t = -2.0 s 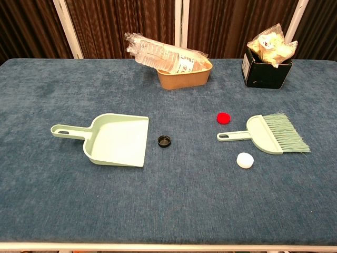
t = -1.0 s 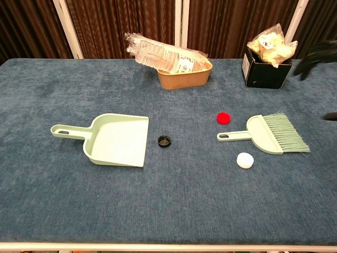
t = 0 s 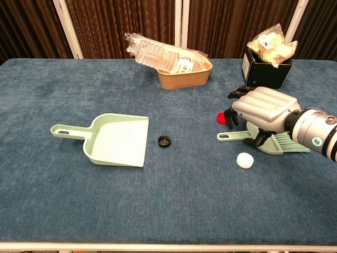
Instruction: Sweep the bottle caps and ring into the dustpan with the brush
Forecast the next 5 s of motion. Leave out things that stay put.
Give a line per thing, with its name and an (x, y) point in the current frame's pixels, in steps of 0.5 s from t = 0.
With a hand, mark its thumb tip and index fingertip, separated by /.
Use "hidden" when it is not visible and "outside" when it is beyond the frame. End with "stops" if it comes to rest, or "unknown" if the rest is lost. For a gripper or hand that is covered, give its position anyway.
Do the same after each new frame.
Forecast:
light green dustpan: (111, 139) (111, 139) (111, 139) (111, 139) (111, 139) (111, 139) (111, 139) (111, 139) (115, 132) (120, 130) (126, 132)
light green hand brush: (269, 134) (269, 134) (269, 133) (291, 100) (316, 72) (317, 81) (315, 89) (314, 91) (312, 92) (266, 99) (226, 109)
red bottle cap: (223, 118) (223, 118) (223, 118) (223, 118) (223, 118) (223, 118) (223, 118) (223, 118) (223, 118) (223, 118) (215, 121)
left hand: outside outside outside outside (33, 111)/(47, 88) (61, 132)/(67, 115) (75, 139)/(73, 125) (75, 138)/(73, 126) (77, 135)/(73, 124) (83, 129)/(79, 117) (89, 127)/(86, 117)
right hand: (244, 141)/(231, 128) (240, 143)/(230, 132) (239, 140)/(229, 130) (263, 95)/(253, 81) (290, 57)/(283, 42) (292, 66)/(286, 51) (290, 73)/(284, 58) (290, 74)/(284, 60) (289, 75)/(283, 61) (246, 85)/(239, 72) (208, 96)/(200, 82)

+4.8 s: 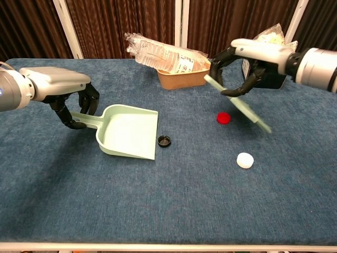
light green dustpan: (123, 130) (130, 135) (140, 138) (145, 138) (151, 139) (156, 139) (156, 139) (154, 138) (156, 138) (156, 137) (153, 136)
light green hand brush: (240, 105) (205, 115) (216, 111) (272, 132) (230, 130) (192, 127) (180, 118) (208, 116) (185, 120) (176, 116) (213, 106)
black bottle cap: (164, 141) (165, 141) (173, 143) (175, 144) (182, 145) (181, 147) (173, 149) (170, 147) (171, 147) (170, 146) (168, 143)
red bottle cap: (223, 118) (203, 125) (184, 134) (185, 134) (192, 134) (196, 134) (198, 133) (199, 130) (177, 130) (162, 130) (157, 128)
white bottle cap: (245, 160) (245, 160) (245, 160) (245, 160) (224, 161) (198, 161) (176, 160) (173, 159) (175, 158) (174, 157) (176, 153)
left hand: (86, 126)/(83, 115) (93, 130)/(90, 119) (103, 130)/(101, 119) (108, 129)/(105, 117) (115, 129)/(112, 117) (120, 130)/(117, 118) (120, 129)/(117, 117) (118, 128)/(115, 115) (119, 129)/(116, 116) (119, 128)/(116, 116) (116, 120)/(115, 109)
right hand: (221, 93)/(213, 80) (189, 100)/(181, 86) (205, 88)/(200, 64) (260, 114)/(255, 93) (217, 113)/(212, 94) (178, 109)/(175, 90) (167, 97)/(165, 77) (196, 95)/(195, 75) (172, 98)/(171, 78) (163, 93)/(162, 72) (201, 85)/(198, 64)

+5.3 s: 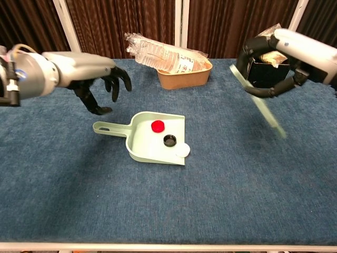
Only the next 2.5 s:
light green hand brush: (260, 103) (257, 126) (202, 128) (180, 119) (219, 107) (247, 133)
black bottle cap: (170, 140) (170, 140) (169, 140) (166, 141) (160, 141) (160, 141)
white bottle cap: (182, 150) (182, 150) (178, 151) (169, 152) (164, 151) (164, 151)
left hand: (112, 110)/(114, 101) (76, 88)/(80, 78) (59, 85)/(64, 75) (50, 85)/(54, 75) (42, 82)/(46, 72) (19, 86)/(24, 71)
right hand: (245, 89)/(240, 72) (236, 115)/(228, 102) (182, 113)/(177, 98) (159, 104)/(154, 88) (198, 95)/(190, 80) (257, 128)/(235, 100)

